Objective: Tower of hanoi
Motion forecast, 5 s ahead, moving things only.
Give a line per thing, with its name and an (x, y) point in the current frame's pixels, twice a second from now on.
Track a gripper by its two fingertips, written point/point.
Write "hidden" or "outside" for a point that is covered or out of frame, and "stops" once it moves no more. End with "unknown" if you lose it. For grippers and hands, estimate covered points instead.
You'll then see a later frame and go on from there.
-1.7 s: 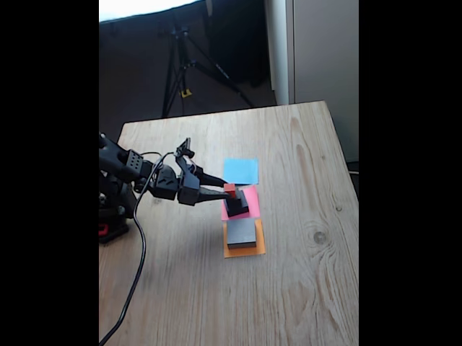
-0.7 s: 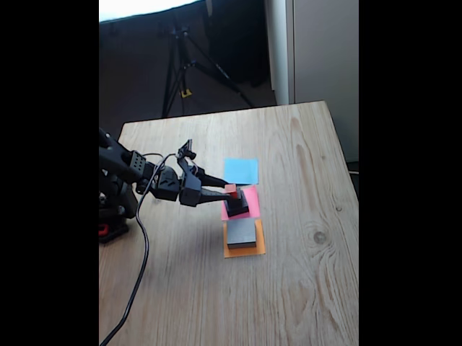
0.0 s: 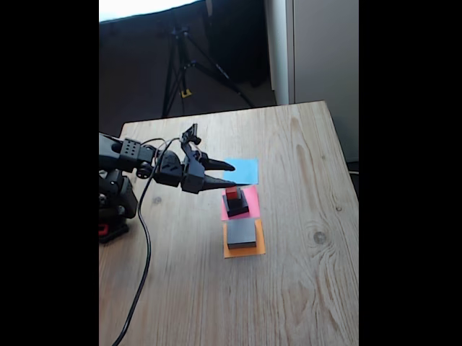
black robot gripper: (236, 185)/(235, 169) (215, 182)/(216, 169) (195, 180)/(197, 170) (188, 185)/(191, 173) (202, 204)/(206, 179) (215, 223)/(221, 185) (224, 231)/(230, 190) (228, 237)/(234, 195) (232, 241)/(235, 196) (235, 244)/(237, 198) (237, 249)/(239, 201)

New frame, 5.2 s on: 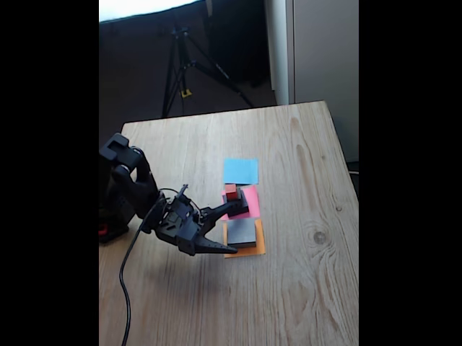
black robot gripper: (238, 251)/(239, 203) (234, 254)/(235, 206) (235, 255)/(236, 207) (239, 256)/(239, 209) (239, 259)/(240, 210) (239, 259)/(241, 210) (240, 259)/(242, 211) (241, 257)/(244, 213) (241, 256)/(246, 217) (241, 256)/(248, 222) (242, 256)/(249, 224)

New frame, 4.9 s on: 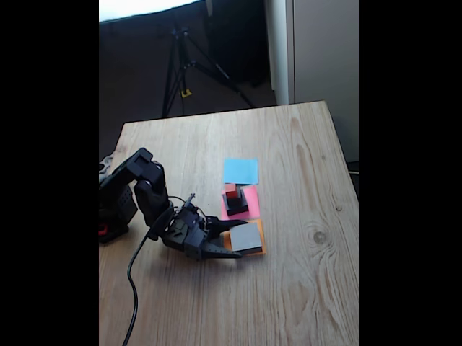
large gray square block: (245, 239) (250, 243) (250, 243) (250, 243) (250, 241) (250, 240) (253, 234) (256, 223) (256, 204) (235, 163) (214, 122)
black robot gripper: (242, 256)/(249, 223) (242, 255)/(250, 227) (242, 255)/(250, 227) (242, 255)/(250, 227) (242, 253)/(250, 225) (242, 252)/(250, 224) (245, 247)/(252, 218) (248, 237)/(254, 208) (249, 216)/(253, 189) (231, 174)/(231, 153) (212, 132)/(209, 118)

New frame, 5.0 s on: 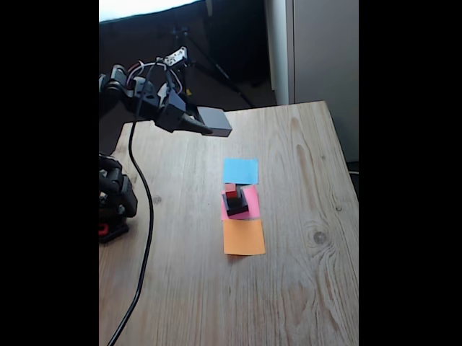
large gray square block: (214, 122) (185, 110) (206, 136) (222, 152) (235, 165) (237, 169) stops
black robot gripper: (212, 132)/(209, 118) (183, 120)/(181, 106) (206, 144)/(203, 131) (225, 161)/(218, 147) (238, 174)/(228, 158) (238, 178)/(228, 162) (236, 181)/(227, 164) (238, 181)/(227, 164) (243, 178)/(222, 155) (248, 169)/(239, 156) (249, 152)/(245, 145)

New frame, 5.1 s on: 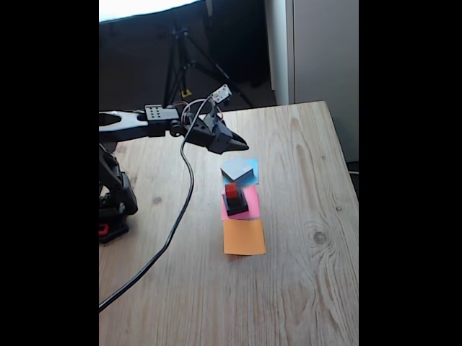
black robot gripper: (249, 148)/(246, 143) (212, 143)/(211, 138) (193, 155)/(194, 148) (203, 173)/(204, 160) (221, 187)/(221, 166) (233, 195)/(231, 168) (236, 197)/(232, 172) (234, 197)/(231, 174) (234, 197)/(233, 179) (233, 195)/(234, 181) (233, 193)/(234, 182)

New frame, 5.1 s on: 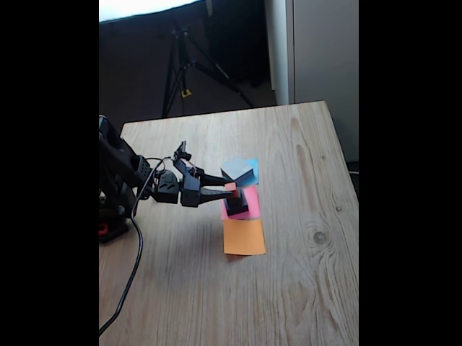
small red cube: (231, 190) (239, 177) (247, 164) (231, 138) (198, 102) (195, 111) (212, 145) (226, 158) (233, 163) stops
black robot gripper: (233, 193)/(234, 182) (242, 181)/(241, 169) (250, 169)/(248, 157) (234, 142)/(232, 131) (201, 105)/(199, 97) (199, 114)/(196, 106) (215, 148)/(212, 140) (229, 161)/(226, 153) (237, 167)/(233, 158) (239, 169)/(234, 159) (241, 168)/(235, 158)

